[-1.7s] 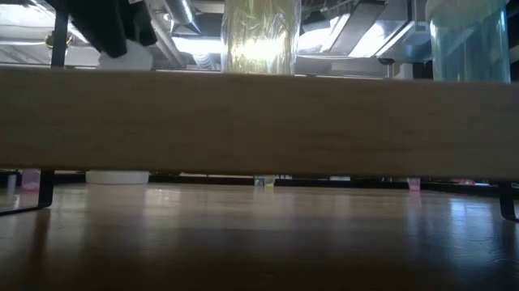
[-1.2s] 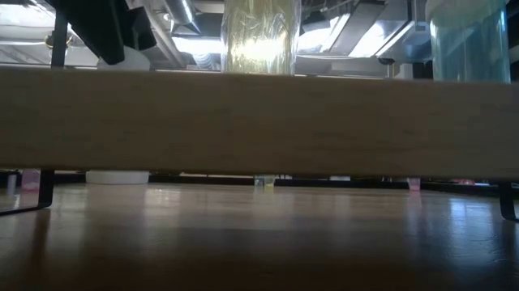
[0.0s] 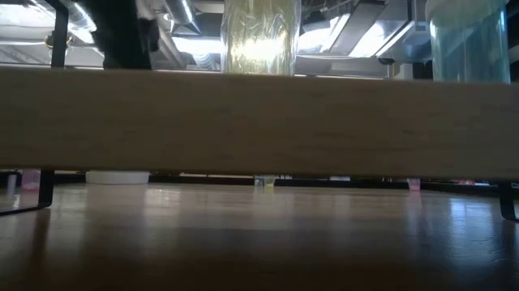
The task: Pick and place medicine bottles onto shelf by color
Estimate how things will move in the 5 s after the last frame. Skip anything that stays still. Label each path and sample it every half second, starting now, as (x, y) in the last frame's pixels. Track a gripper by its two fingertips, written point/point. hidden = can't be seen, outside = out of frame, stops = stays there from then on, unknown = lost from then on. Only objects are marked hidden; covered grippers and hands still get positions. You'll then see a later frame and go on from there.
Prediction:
black robot gripper: (131, 93)/(152, 53) (141, 79)/(164, 40) (151, 65)/(175, 27) (161, 51)/(187, 14) (152, 64)/(191, 28) (150, 75)/(197, 41) (168, 76)/(208, 48) outside outside outside outside

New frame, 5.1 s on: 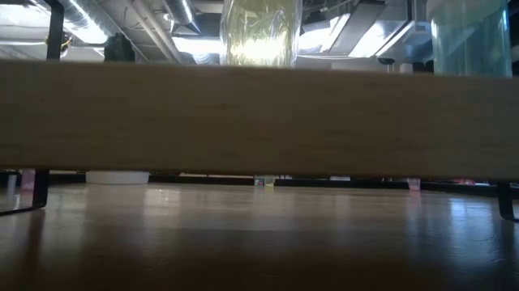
black robot gripper: outside (142, 32)/(207, 36) (140, 45)/(201, 46) (137, 61)/(195, 59) (134, 78)/(188, 72) (146, 93)/(195, 89) (142, 89)/(191, 85) (146, 81)/(195, 77) (174, 87)/(212, 84) (154, 87)/(202, 83) (134, 86)/(191, 82)

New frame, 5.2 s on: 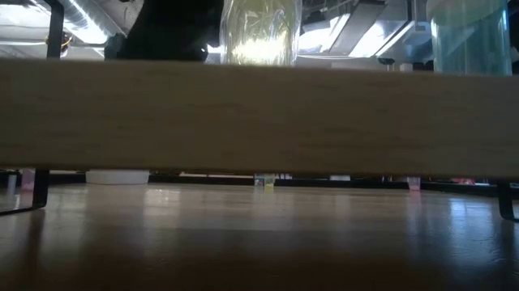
black robot gripper: (134, 87)/(191, 82) (146, 88)/(199, 85) (158, 89)/(207, 87) (155, 90)/(205, 87) (151, 90)/(203, 87) (157, 81)/(205, 81) (171, 71)/(213, 74) (164, 65)/(208, 62) (150, 55)/(219, 47) (150, 54)/(237, 45) (143, 48)/(239, 38)

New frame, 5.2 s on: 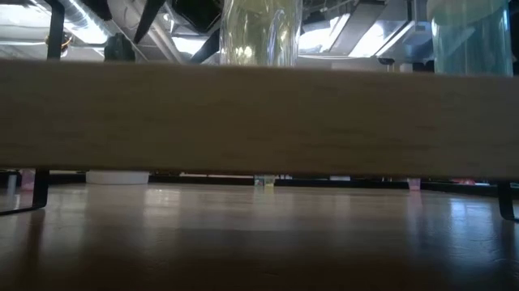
black robot gripper: (135, 44)/(237, 32) (170, 63)/(264, 57) (167, 64)/(261, 57) (185, 63)/(256, 57) (192, 62)/(235, 62) (188, 61)/(219, 66) (177, 77)/(208, 76) (175, 84)/(209, 80) (178, 91)/(209, 89) (182, 99)/(214, 97) (182, 106)/(215, 104)

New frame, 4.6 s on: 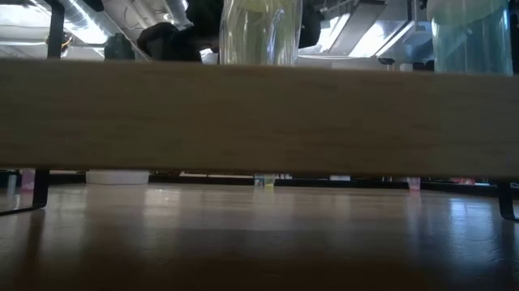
black robot gripper: (182, 101)/(215, 99) (182, 108)/(215, 105) (182, 111)/(215, 109) (182, 113)/(215, 112) (182, 115)/(215, 113) (182, 115)/(215, 113) (181, 113)/(213, 112) (186, 104)/(218, 102) (203, 85)/(236, 84) (222, 60)/(255, 60) (223, 42)/(258, 42)

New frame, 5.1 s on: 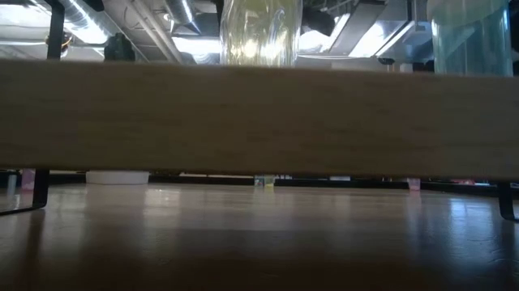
white medicine bottle: hidden (225, 45) (217, 41) (208, 35) hidden hidden hidden hidden (62, 10) (55, 28) (49, 43)
black robot gripper: (222, 39)/(258, 39) (214, 31)/(247, 31) (203, 26)/(237, 26) (192, 20)/(226, 21) outside outside outside outside outside outside outside

